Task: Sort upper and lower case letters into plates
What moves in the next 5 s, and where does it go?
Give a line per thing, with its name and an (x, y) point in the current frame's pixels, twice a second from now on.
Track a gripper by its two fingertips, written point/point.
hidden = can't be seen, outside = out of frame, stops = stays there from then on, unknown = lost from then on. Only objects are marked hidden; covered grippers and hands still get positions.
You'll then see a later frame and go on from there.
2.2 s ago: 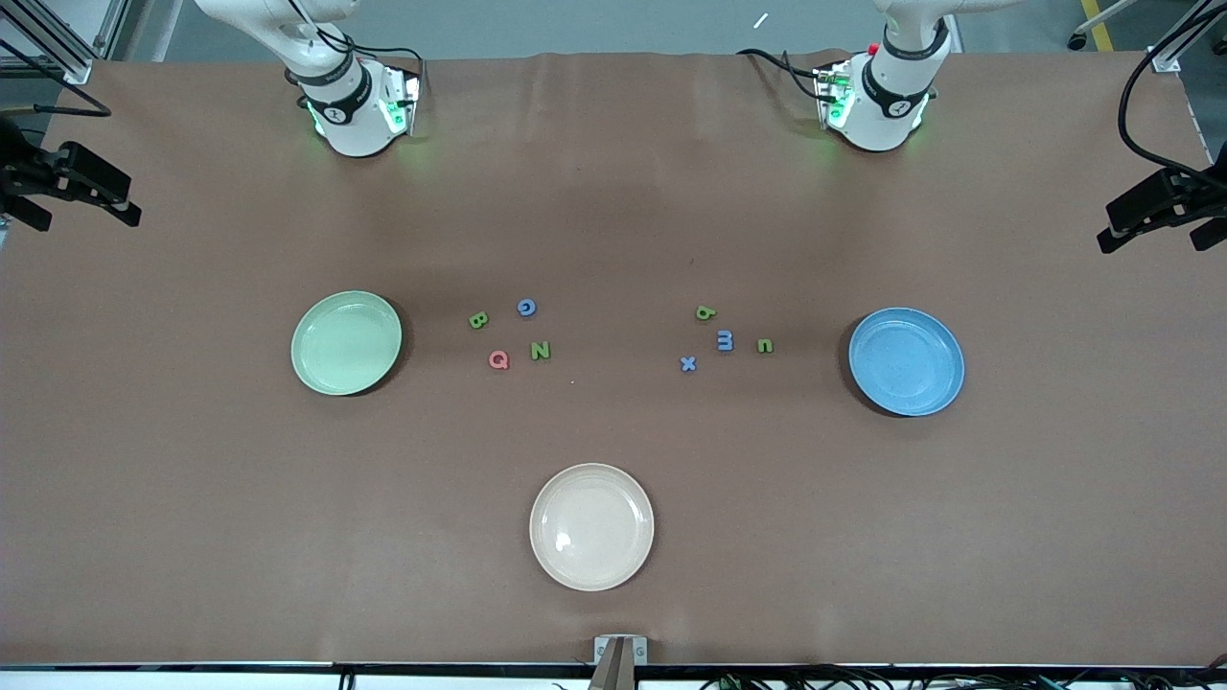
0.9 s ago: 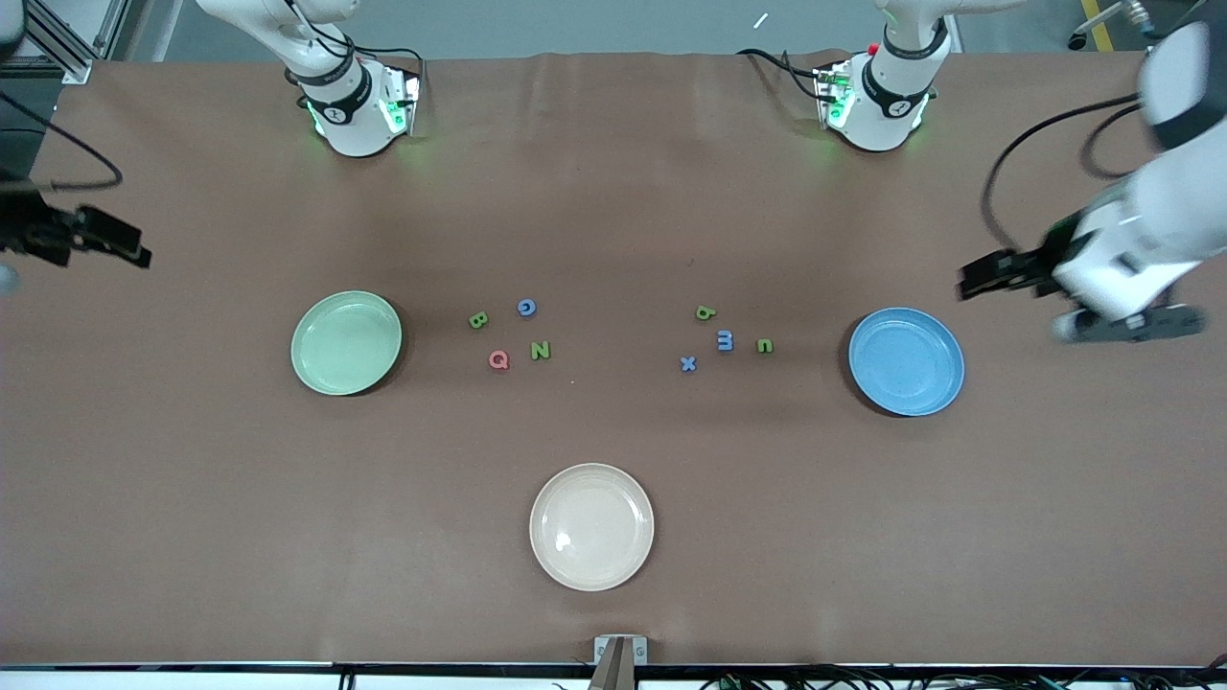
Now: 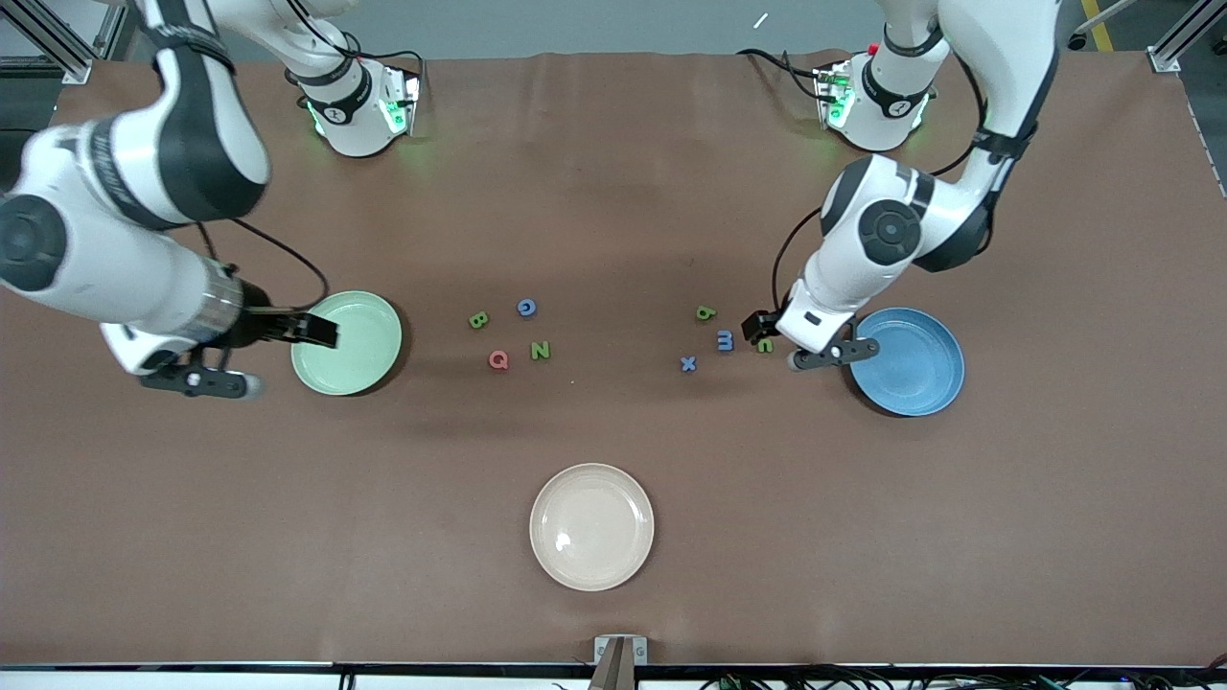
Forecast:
robot's left gripper: (753, 340)/(803, 332) (750, 339)/(798, 329) (740, 349)/(781, 338) (744, 351)/(776, 342) (751, 353)/(779, 346) (756, 355)/(768, 351) (771, 361)/(784, 357) (857, 350)/(872, 347) (913, 346)/(927, 344) (903, 351)/(916, 350) (898, 349)/(911, 348)
robot's right gripper: (272, 334)/(333, 341) (415, 339)/(468, 347) (458, 352)/(507, 361) (465, 359)/(510, 367) (478, 356)/(517, 363) (486, 360)/(510, 364) (486, 361)/(503, 364) (410, 361)/(429, 364) (346, 344)/(364, 345) (337, 332)/(355, 332) (335, 322)/(365, 323)

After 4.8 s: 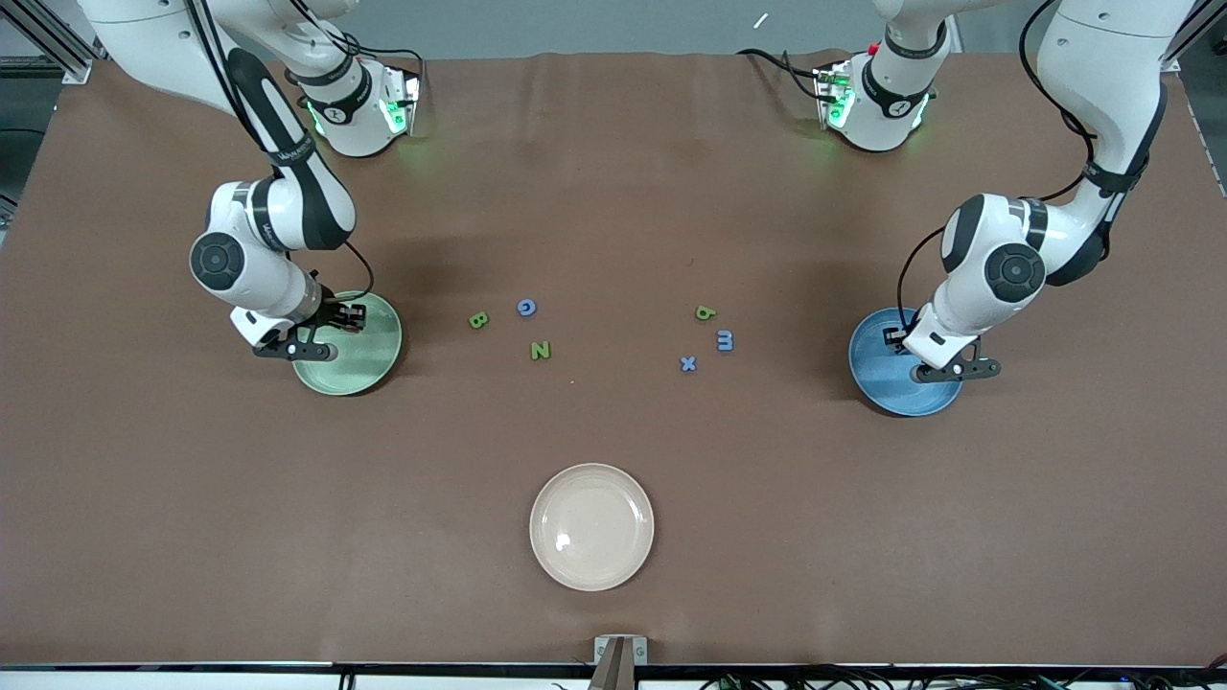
green letter B: (477, 320) (477, 320) (477, 320) hidden hidden hidden (467, 321) (425, 325) (382, 330) stops
robot's left gripper: (898, 350)/(912, 349) (896, 349)/(911, 348) (862, 342)/(912, 342) (798, 332)/(850, 331) (728, 333)/(777, 329) (708, 337)/(755, 329) (700, 350)/(741, 340) (706, 347)/(736, 340) (717, 345)/(730, 342) (769, 353)/(783, 349) (861, 348)/(876, 347)
robot's right gripper: (340, 324)/(360, 325) (323, 322)/(370, 323) (393, 323)/(439, 327) (445, 316)/(489, 325) (449, 317)/(490, 325) (461, 316)/(493, 323) (471, 320)/(490, 323) (421, 325)/(439, 328) (345, 337)/(364, 338) (352, 332)/(371, 334) (363, 331)/(381, 333)

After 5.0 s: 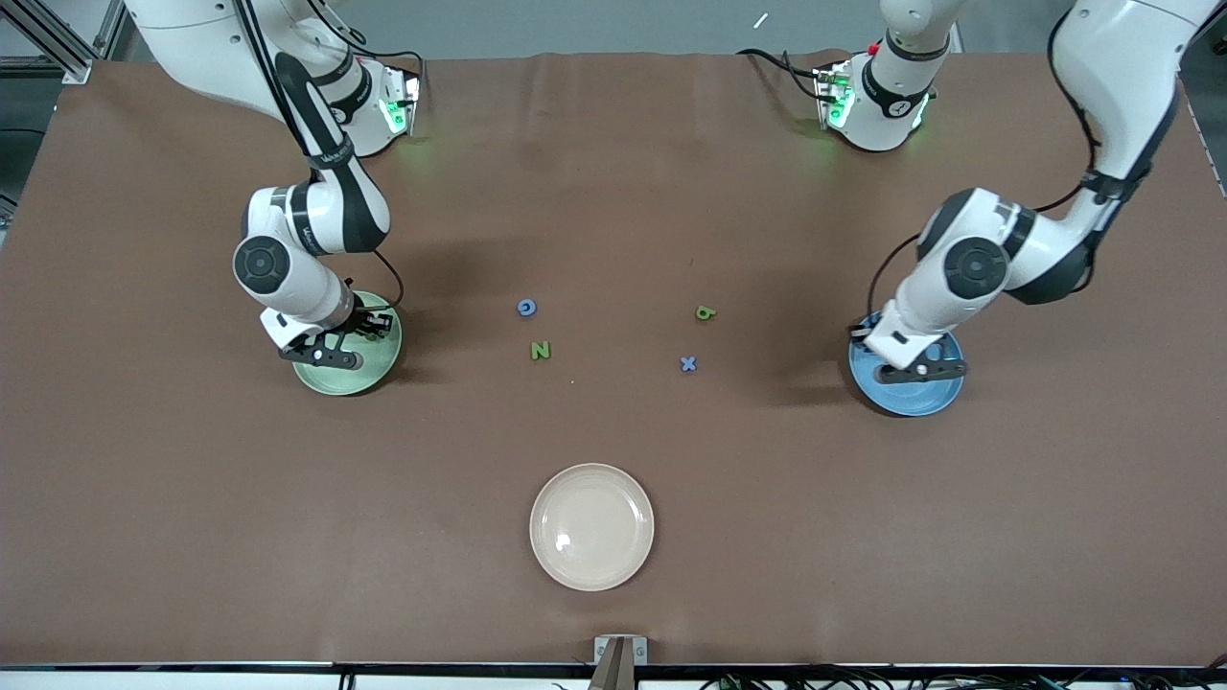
robot's left gripper: (869, 348)/(884, 347) (918, 352)/(933, 352) (914, 354)/(928, 355) (907, 355)/(937, 357) (869, 352)/(921, 357) (783, 332)/(834, 333) (712, 298)/(760, 299) (687, 293)/(734, 295) (682, 303)/(725, 304) (690, 309)/(724, 310) (696, 311)/(715, 311)
robot's right gripper: (364, 331)/(381, 333) (359, 328)/(390, 331) (360, 317)/(410, 324) (468, 297)/(516, 308) (497, 307)/(541, 317) (512, 311)/(545, 319) (523, 311)/(542, 315) (499, 308)/(516, 313) (391, 339)/(409, 340) (316, 361)/(334, 360) (324, 364)/(342, 363)

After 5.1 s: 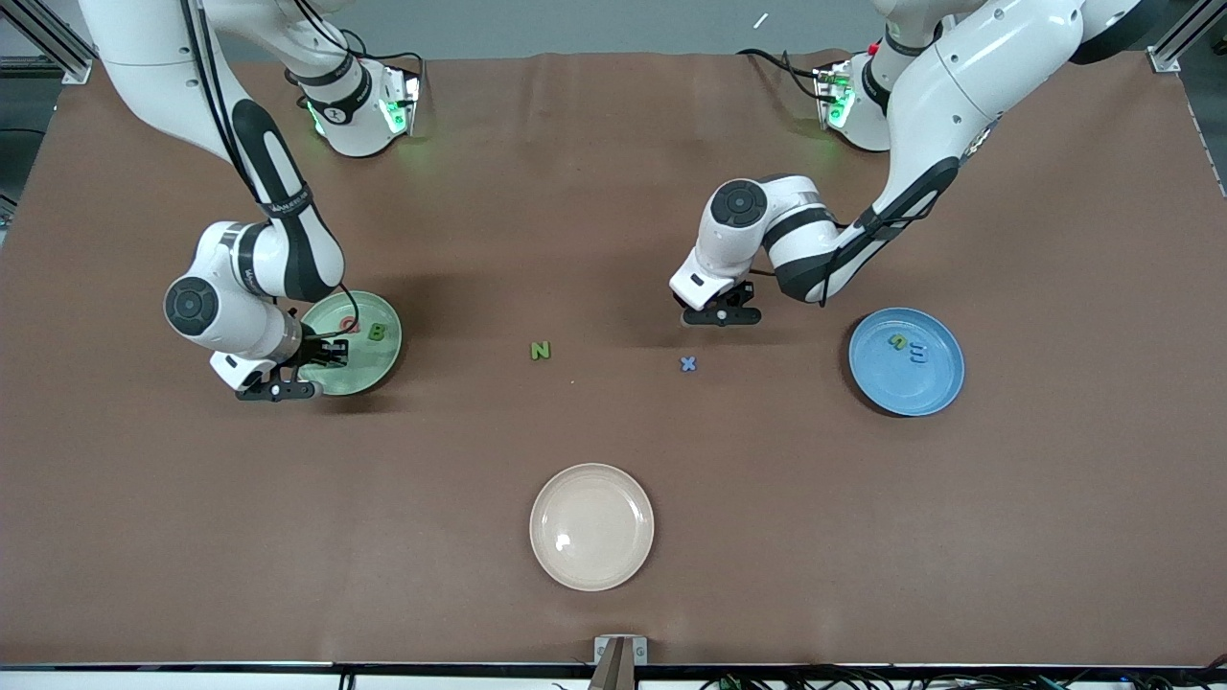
robot's left gripper: (696, 311)/(715, 311) (707, 325)/(727, 323) (774, 336)/(794, 334) (860, 340)/(881, 341) (878, 350)/(899, 353) (873, 351)/(893, 356) (868, 351)/(888, 356) (865, 349)/(904, 360) (848, 341)/(899, 353) (750, 331)/(802, 331) (681, 344)/(731, 335)
robot's right gripper: (325, 362)/(343, 361) (323, 356)/(349, 354) (320, 340)/(368, 341) (423, 332)/(472, 341) (485, 336)/(533, 345) (519, 343)/(563, 347) (521, 348)/(563, 352) (525, 348)/(558, 352) (533, 350)/(549, 352) (474, 346)/(492, 348) (371, 354)/(389, 353)

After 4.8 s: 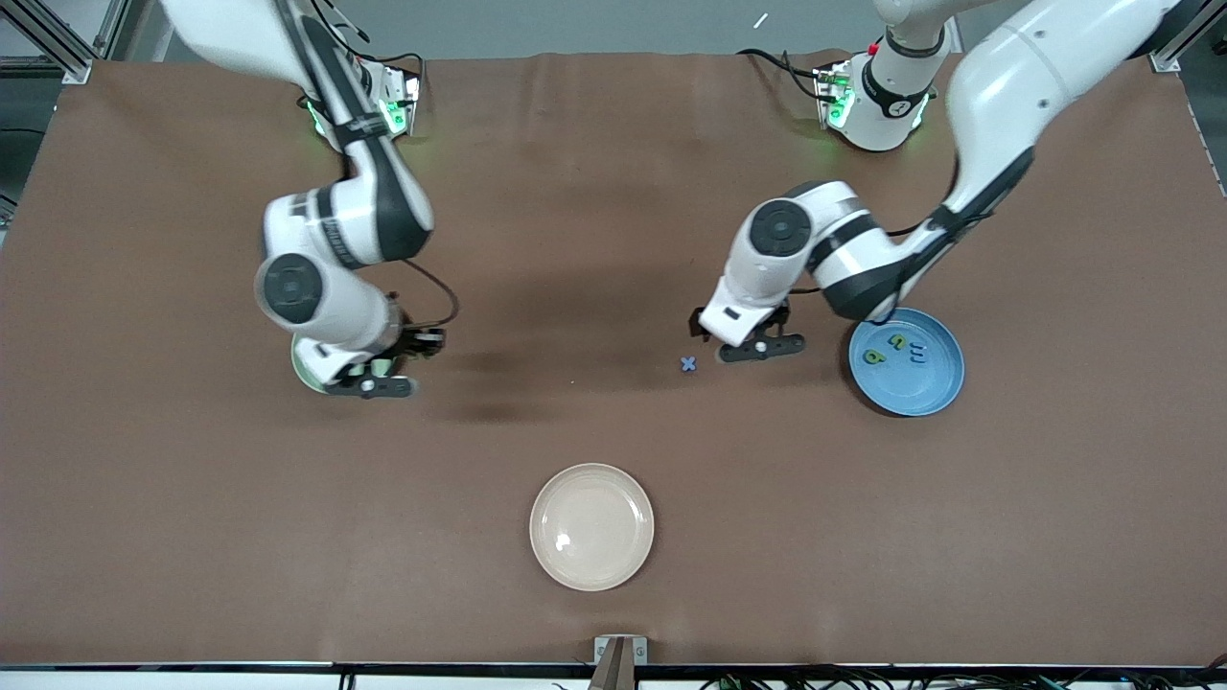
robot's left gripper: (705, 337)/(756, 330) (672, 353)/(720, 343) (669, 364)/(713, 354) (669, 367)/(703, 359) (678, 367)/(692, 364) (684, 367)/(697, 363) (736, 365)/(751, 362) (851, 368)/(866, 368) (903, 378)/(918, 379) stops
robot's right gripper: (412, 349)/(431, 349) (356, 362)/(374, 360) (354, 362)/(371, 360) (355, 355)/(372, 353) (339, 349)/(378, 345) (271, 344)/(325, 338) (187, 341)/(249, 338) (119, 342)/(187, 342) (108, 343)/(178, 342) (111, 335)/(180, 334) (97, 321)/(167, 321)

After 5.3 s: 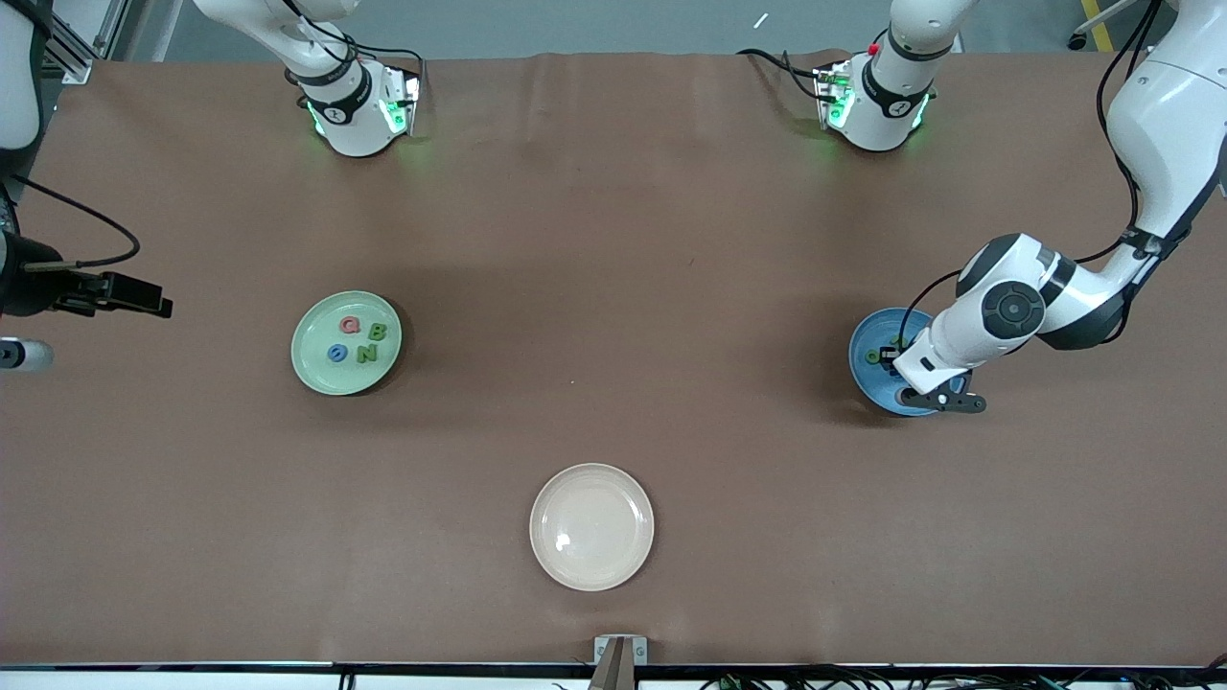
robot's left gripper: (894, 371)/(910, 373) (884, 370)/(932, 375) (893, 367)/(945, 370) (856, 355)/(907, 358) (884, 342)/(942, 342) (1009, 284)/(1078, 283) (1086, 252)/(1168, 251) (1085, 255)/(1168, 255) (1083, 266)/(1162, 266) (1096, 272)/(1179, 276) (1095, 270)/(1179, 274)
robot's right gripper: (99, 309)/(169, 309) (93, 272)/(165, 274) (96, 255)/(169, 256) (97, 236)/(170, 235) (87, 216)/(163, 215) (88, 210)/(164, 209) (92, 211)/(167, 209) (90, 213)/(166, 212) (86, 218)/(162, 217) stops

